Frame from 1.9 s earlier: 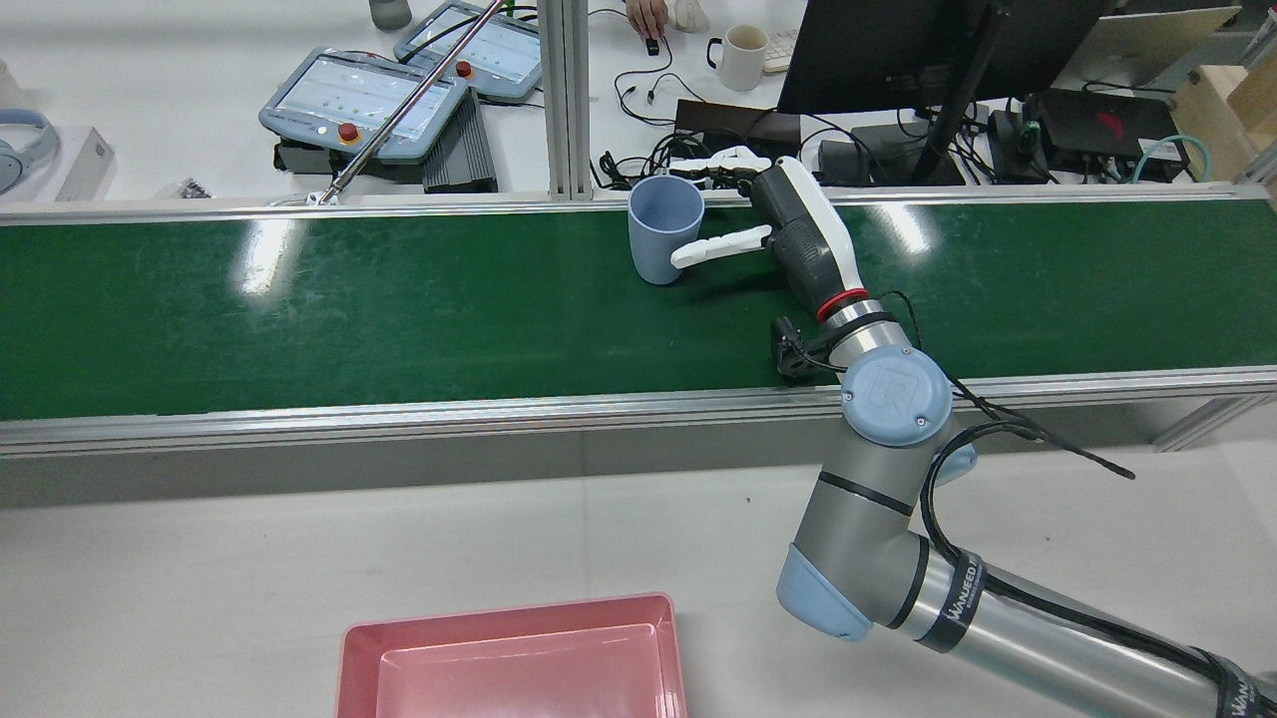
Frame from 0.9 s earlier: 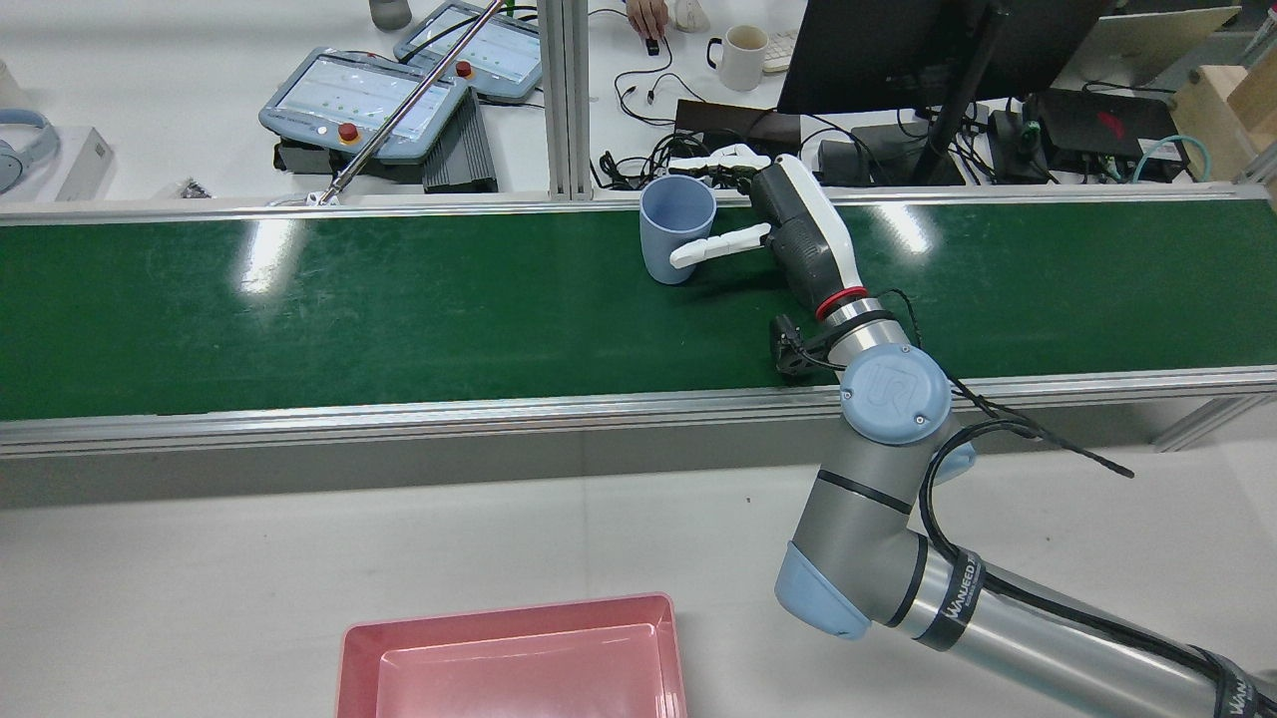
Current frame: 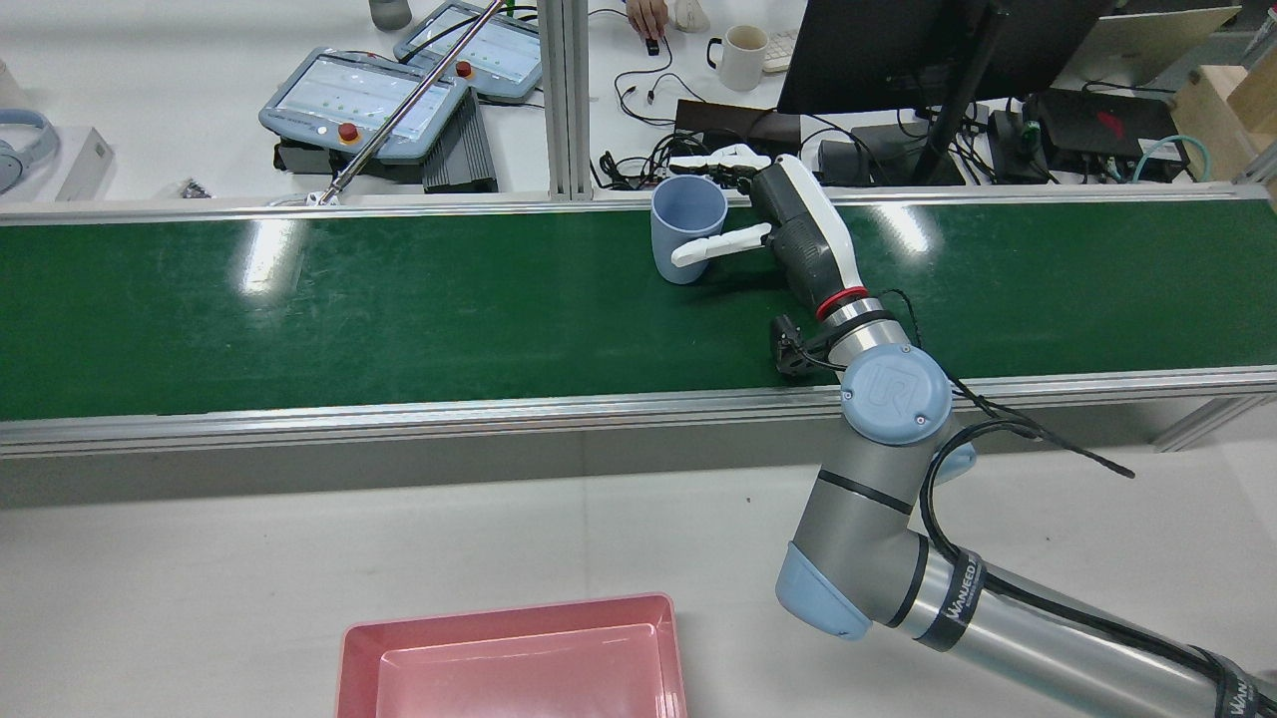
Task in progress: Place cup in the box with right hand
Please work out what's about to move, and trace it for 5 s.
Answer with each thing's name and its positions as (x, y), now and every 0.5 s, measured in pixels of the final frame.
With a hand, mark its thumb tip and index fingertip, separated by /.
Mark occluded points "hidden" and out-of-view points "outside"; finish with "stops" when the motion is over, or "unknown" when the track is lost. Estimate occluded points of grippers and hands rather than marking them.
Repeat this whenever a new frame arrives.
light blue cup: (688, 227) (692, 226) (698, 223) (705, 221) (700, 220) (665, 244) (599, 348) (562, 466) (549, 538) (536, 611) (532, 646)
white and black robot hand: (674, 259)/(670, 162) (673, 258)/(669, 162) (679, 268)/(672, 165) (688, 280)/(676, 169) (682, 286)/(671, 169) (648, 311)/(634, 190) (589, 426)/(553, 296) (560, 552)/(505, 419) (553, 620)/(492, 499) (546, 688)/(479, 580) (544, 716)/(475, 619)

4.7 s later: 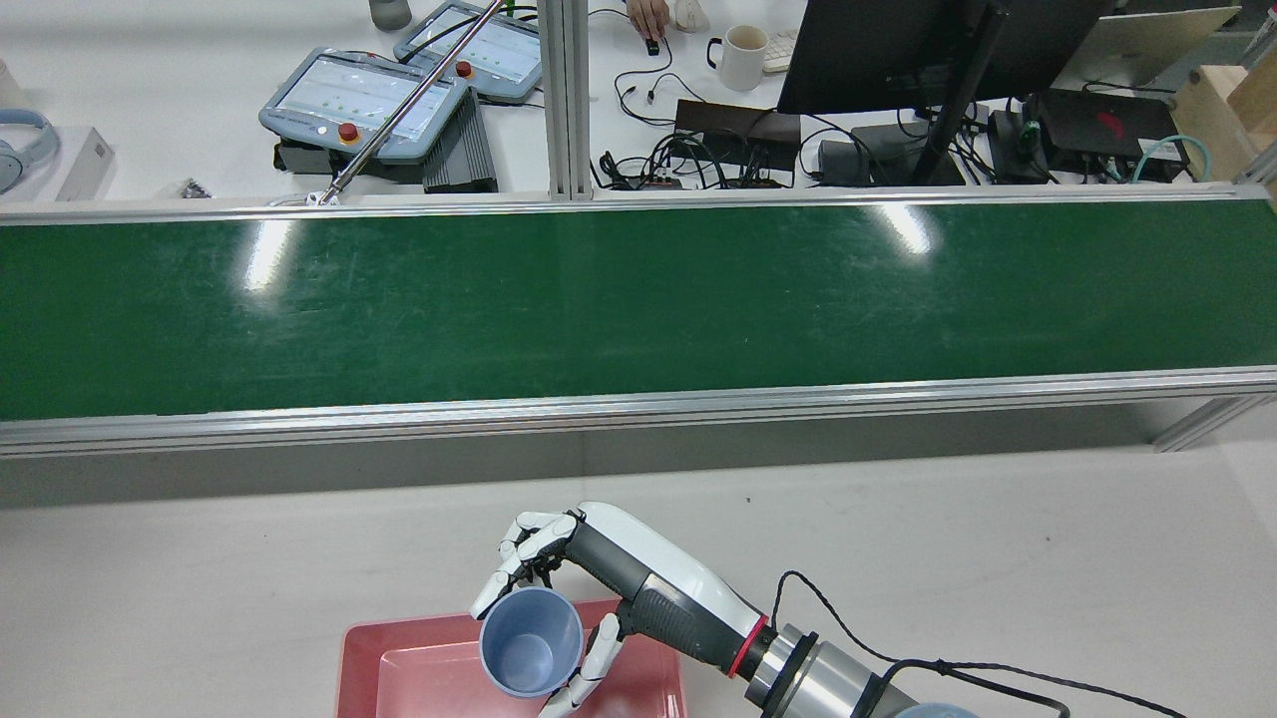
light blue cup: (531, 642) (532, 646) (521, 610) (554, 593) (553, 613) hidden hidden hidden hidden hidden hidden
white and black robot hand: (543, 716)/(473, 614) (543, 716)/(476, 620) (528, 680)/(461, 578) (571, 679)/(499, 558) (570, 703)/(495, 576) (573, 694)/(493, 549) (585, 671)/(498, 503) (645, 519)/(593, 429) (736, 365)/(685, 310) (816, 250)/(766, 216) (890, 172)/(838, 152)

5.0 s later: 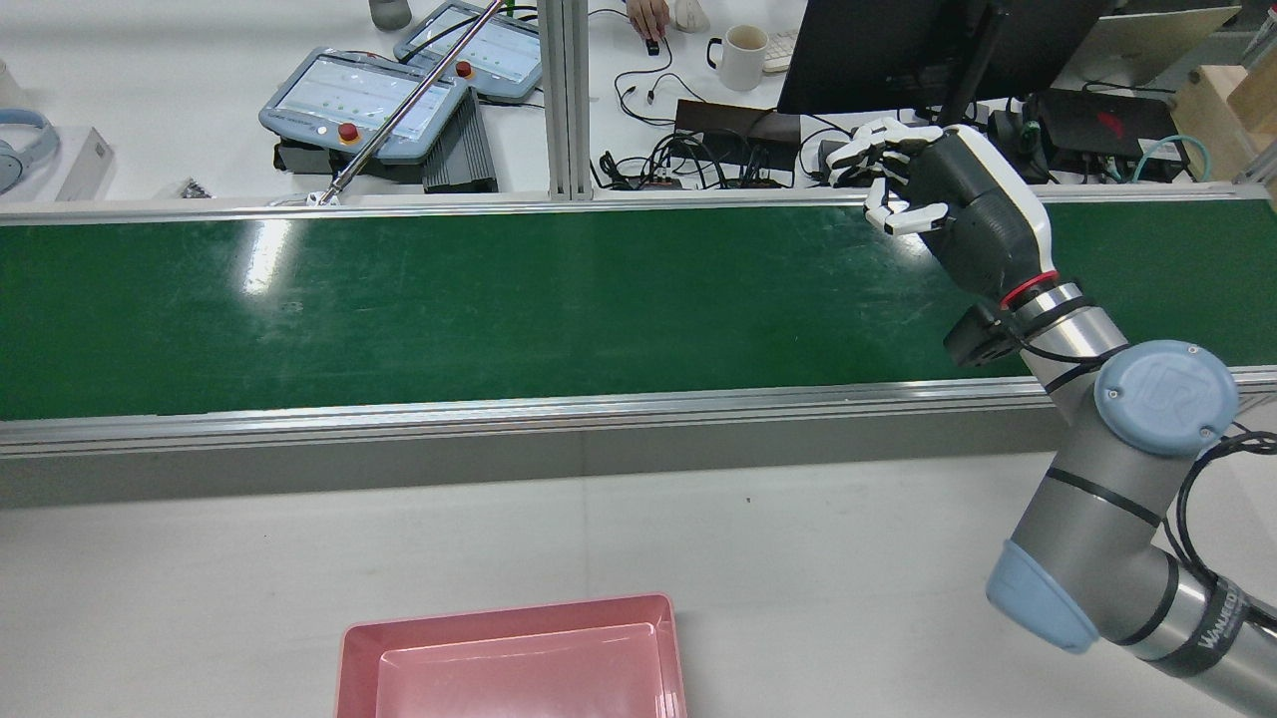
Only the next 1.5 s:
white and black robot hand: (880, 179)/(828, 160) (986, 105)/(938, 81) (1109, 44)/(1065, 32) outside

